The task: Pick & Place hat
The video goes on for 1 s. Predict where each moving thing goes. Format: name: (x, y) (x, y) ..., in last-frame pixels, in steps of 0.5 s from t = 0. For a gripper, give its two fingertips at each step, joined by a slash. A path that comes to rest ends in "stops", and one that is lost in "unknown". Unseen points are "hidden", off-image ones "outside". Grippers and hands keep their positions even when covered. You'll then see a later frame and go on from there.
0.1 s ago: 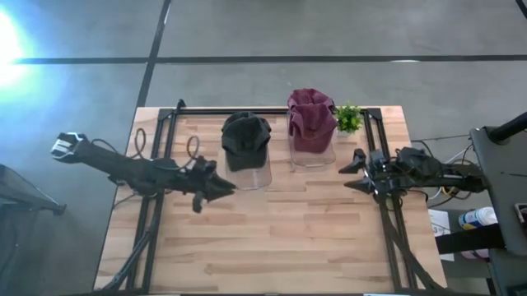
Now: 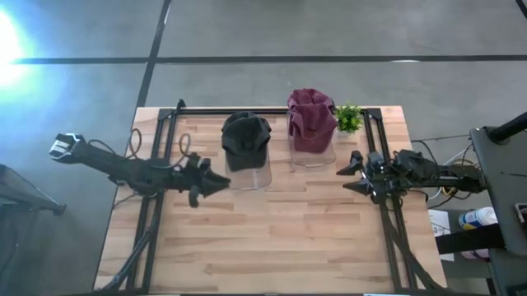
robot's left gripper: (232, 182)/(231, 187) (220, 187)/(217, 192) (217, 188)/(214, 193)

